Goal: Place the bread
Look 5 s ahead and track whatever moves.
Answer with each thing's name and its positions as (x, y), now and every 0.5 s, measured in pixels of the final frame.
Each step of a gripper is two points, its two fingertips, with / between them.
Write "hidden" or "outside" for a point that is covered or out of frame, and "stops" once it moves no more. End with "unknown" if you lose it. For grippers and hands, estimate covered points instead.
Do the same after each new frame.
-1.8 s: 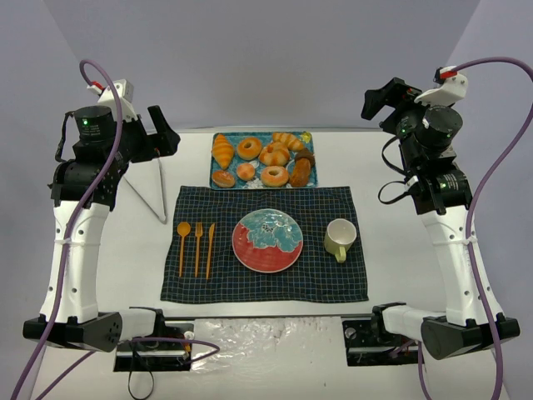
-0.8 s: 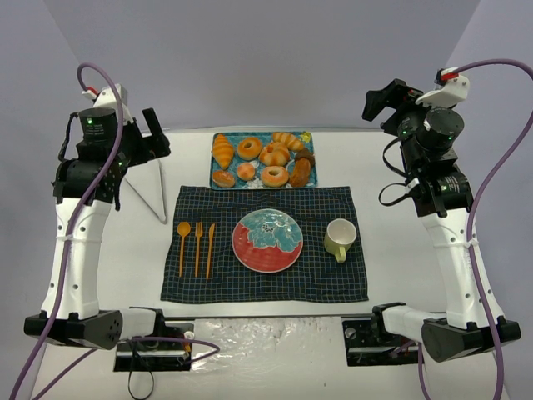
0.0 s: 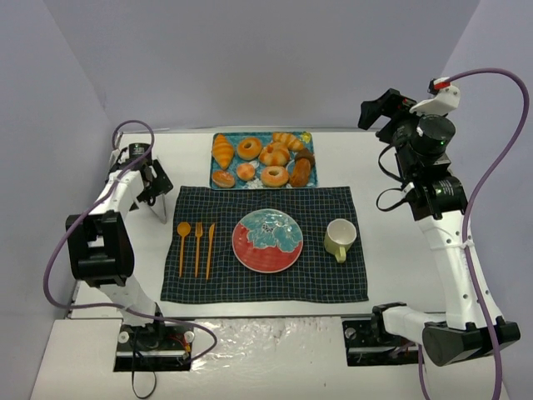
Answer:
metal tongs: (149, 188) (149, 188) (149, 188) (149, 188) (150, 188) (151, 187) (152, 180) (151, 171) (159, 168) (171, 170) (196, 178)
left gripper: (132, 173)/(156, 160) (135, 175)/(159, 164) (135, 176)/(159, 164) (134, 175)/(157, 163) (137, 173)/(154, 163) (138, 172)/(153, 164) (137, 162)/(151, 156) (134, 149)/(147, 145) (141, 142)/(155, 138) (153, 144)/(168, 142) (182, 150)/(195, 149)

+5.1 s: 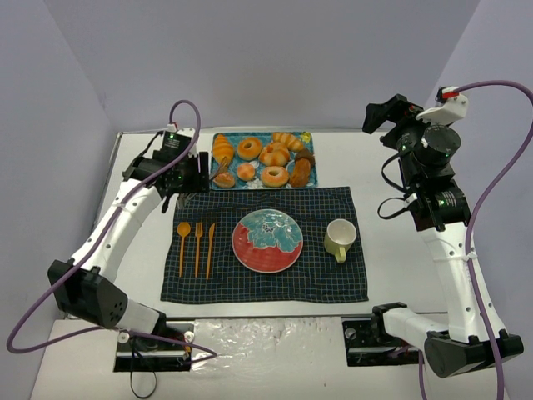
metal tongs: (204, 180) (227, 180) (236, 179) (238, 178) (238, 178) (237, 178) (235, 175) (228, 166) (234, 189) (242, 225) (244, 248)
small round bread roll: (245, 171) (245, 171) (245, 171) (245, 171) (247, 171) (246, 169) (244, 165) (242, 149) (251, 171) (264, 211) (265, 234)
left gripper: (191, 152)/(204, 152) (218, 152)/(230, 152) (230, 153)/(242, 156) (234, 151)/(247, 154) (235, 154)/(247, 157) (236, 154)/(244, 157) (234, 150)/(242, 153) (225, 139)/(235, 142) (230, 162)/(239, 167) (242, 199)/(252, 204) (245, 222)/(255, 227)

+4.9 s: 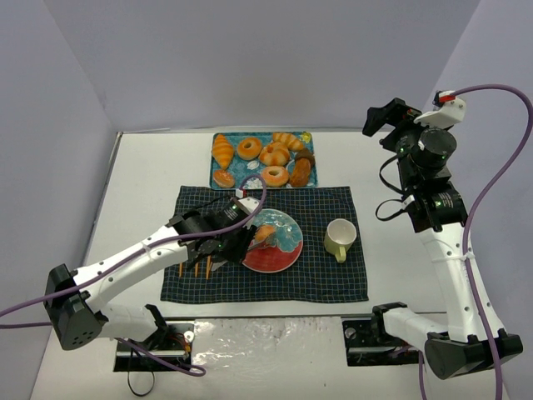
metal tongs: (244, 248) (247, 249) (247, 251) (247, 249) (249, 228) (217, 189) (178, 165) (151, 170) (147, 180) (148, 185) (148, 185)
left gripper: (245, 222)/(254, 227) (247, 221)/(260, 227) (249, 223)/(261, 231) (251, 220)/(264, 227) (247, 198)/(263, 205) (209, 161)/(224, 163) (164, 139)/(178, 137) (140, 151)/(154, 145) (138, 161)/(154, 155) (138, 165)/(157, 158) (140, 157)/(161, 150)

